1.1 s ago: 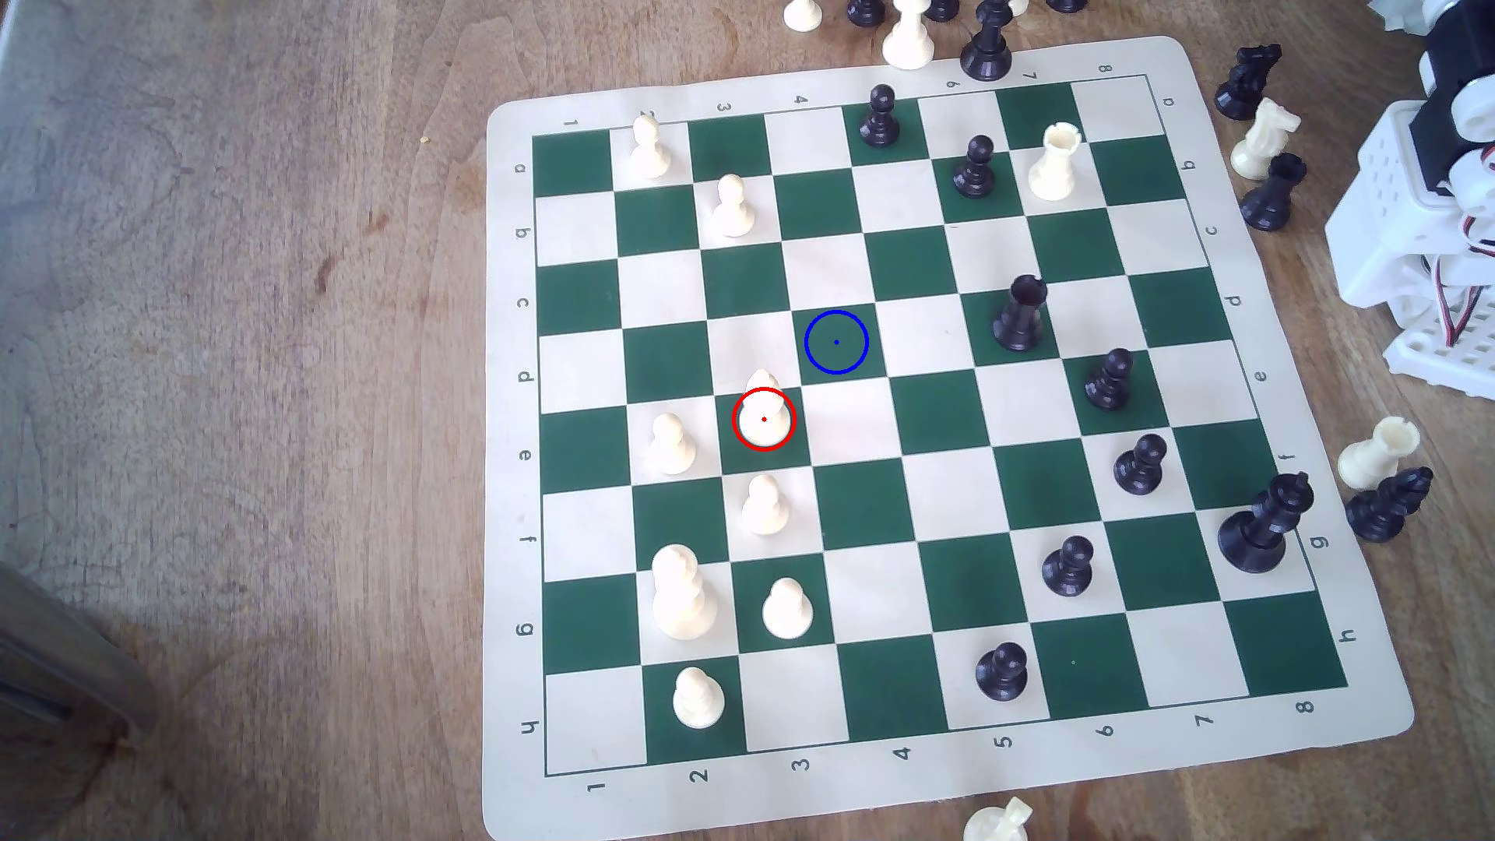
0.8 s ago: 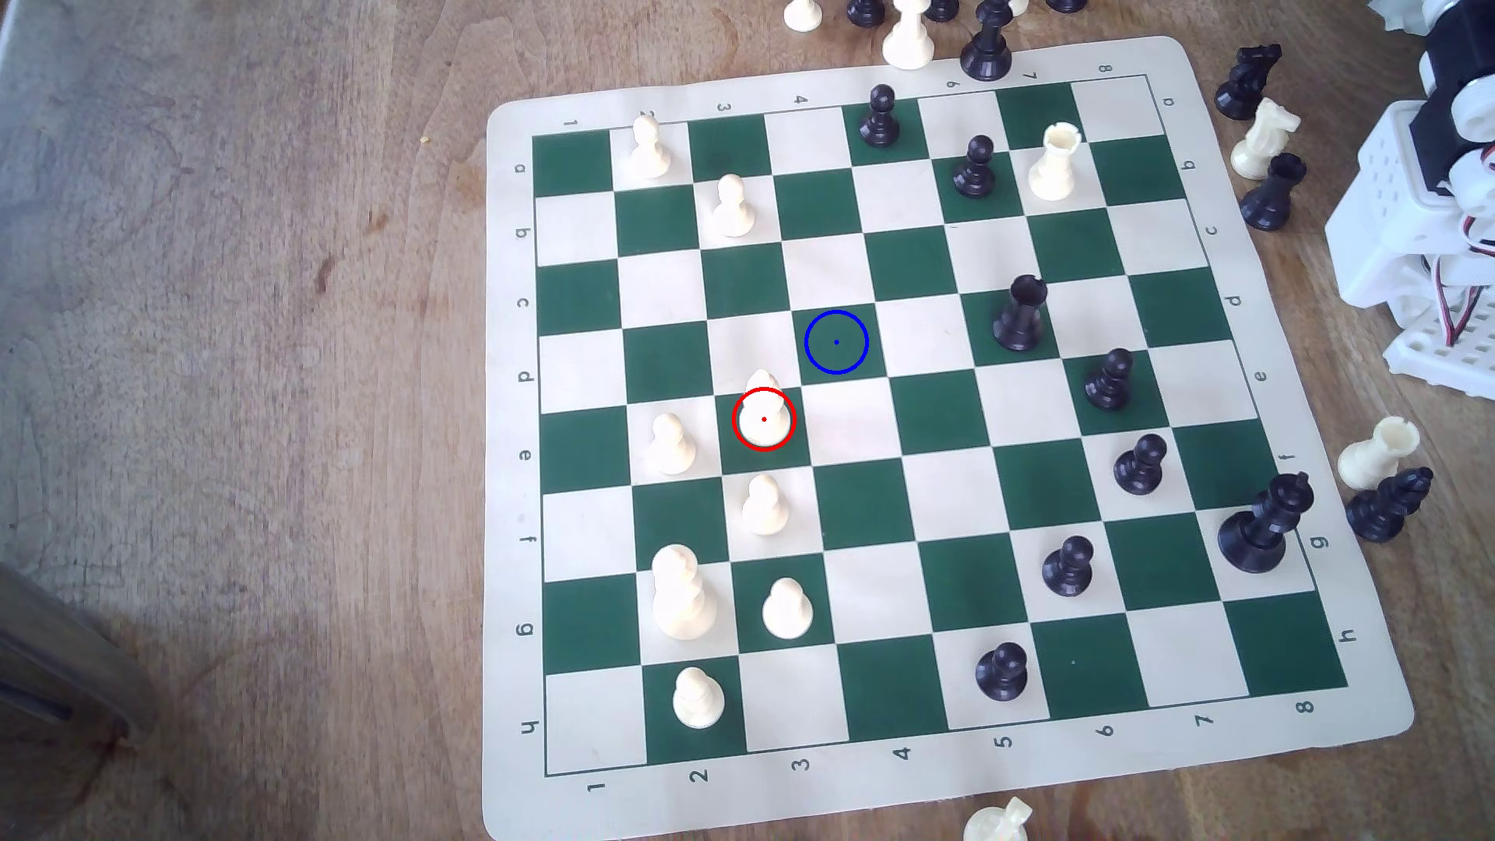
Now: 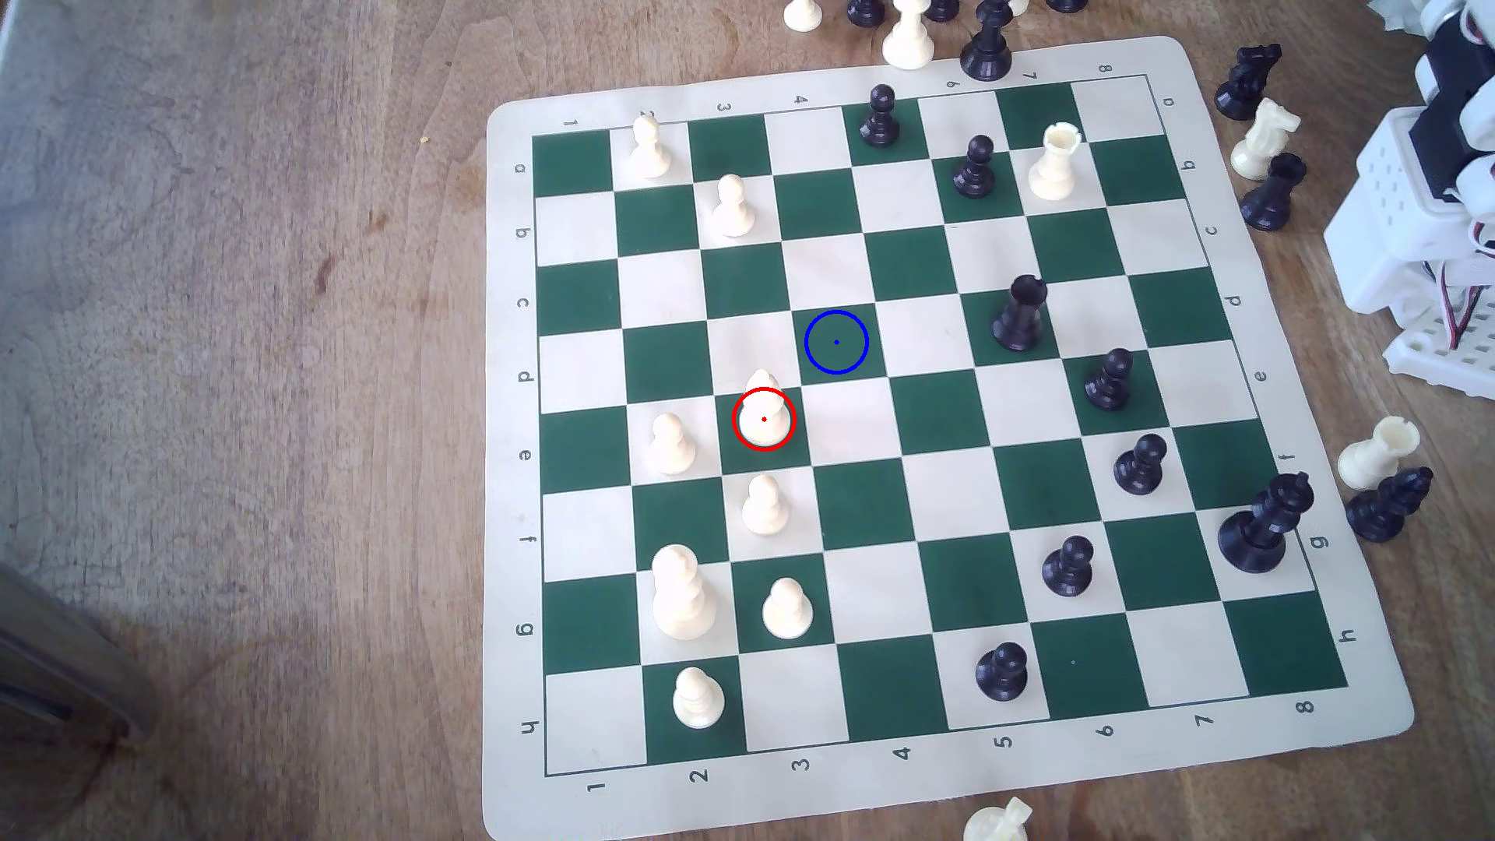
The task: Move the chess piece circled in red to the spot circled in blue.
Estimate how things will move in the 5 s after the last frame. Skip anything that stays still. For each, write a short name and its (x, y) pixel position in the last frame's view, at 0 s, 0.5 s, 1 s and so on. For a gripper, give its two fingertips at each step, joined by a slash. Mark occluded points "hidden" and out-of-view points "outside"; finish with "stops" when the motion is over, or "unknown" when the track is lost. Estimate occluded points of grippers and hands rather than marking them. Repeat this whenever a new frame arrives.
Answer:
gripper: outside (1021, 148)/(1021, 149) (999, 283)/(999, 284) (820, 324)/(829, 348) (777, 340)/(782, 370) (746, 357)/(753, 395) (746, 355)/(751, 391) (751, 374)/(757, 409) (751, 386)/(756, 419) (745, 386)/(749, 418) (741, 384)/(743, 403)

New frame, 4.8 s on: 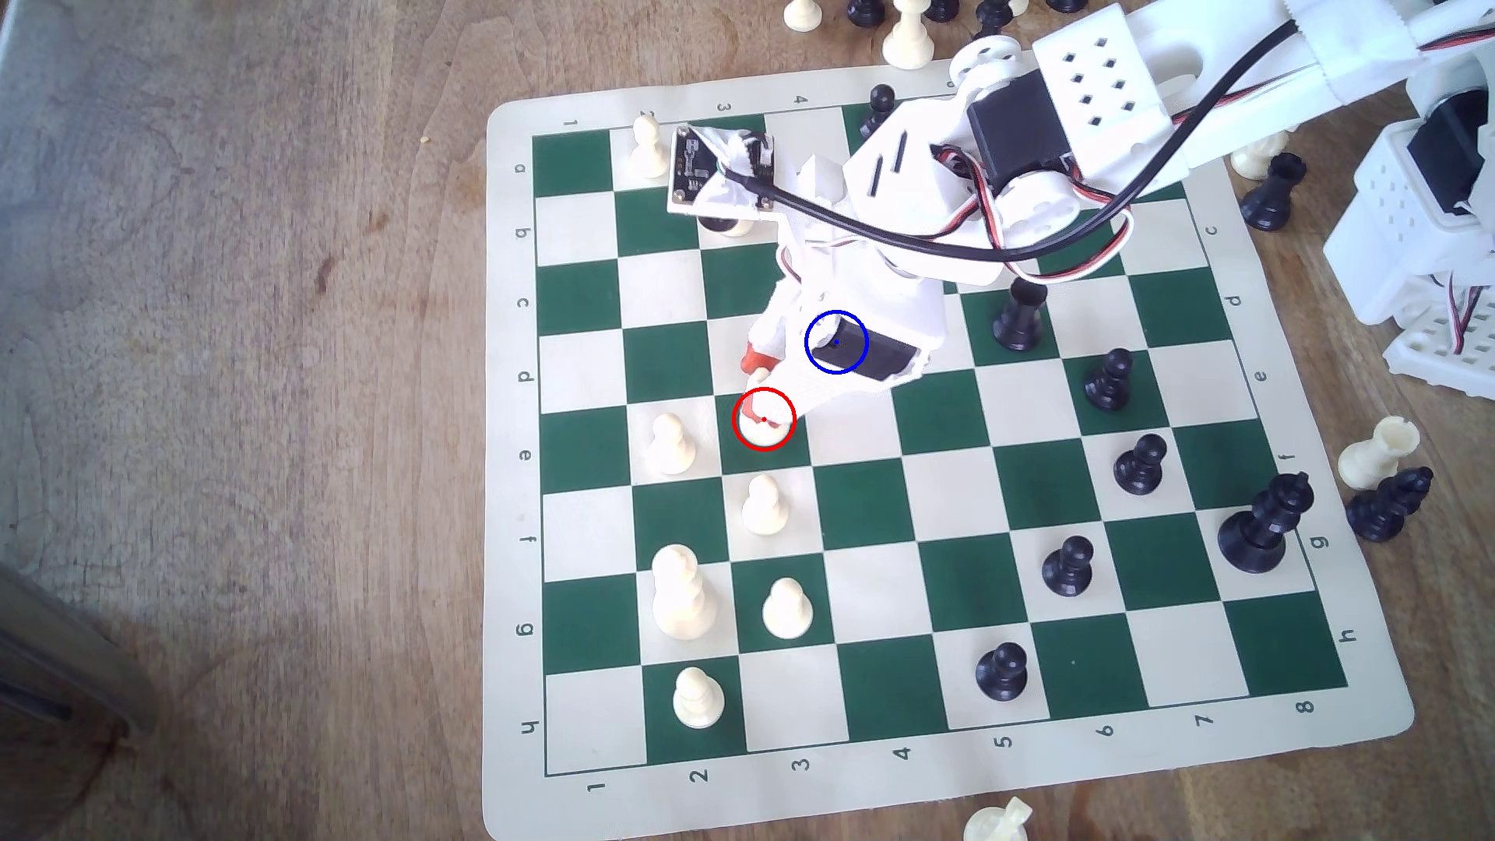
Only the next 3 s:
white chess bishop: (764, 411) (764, 411) (750, 360) (802, 328) (832, 311) (833, 325) (834, 334)
gripper: (741, 384)/(744, 406) (742, 387)/(744, 405) (726, 336)/(728, 351) (792, 277)/(793, 291) (807, 287)/(809, 302) (808, 320)/(810, 335) (827, 330)/(832, 356)

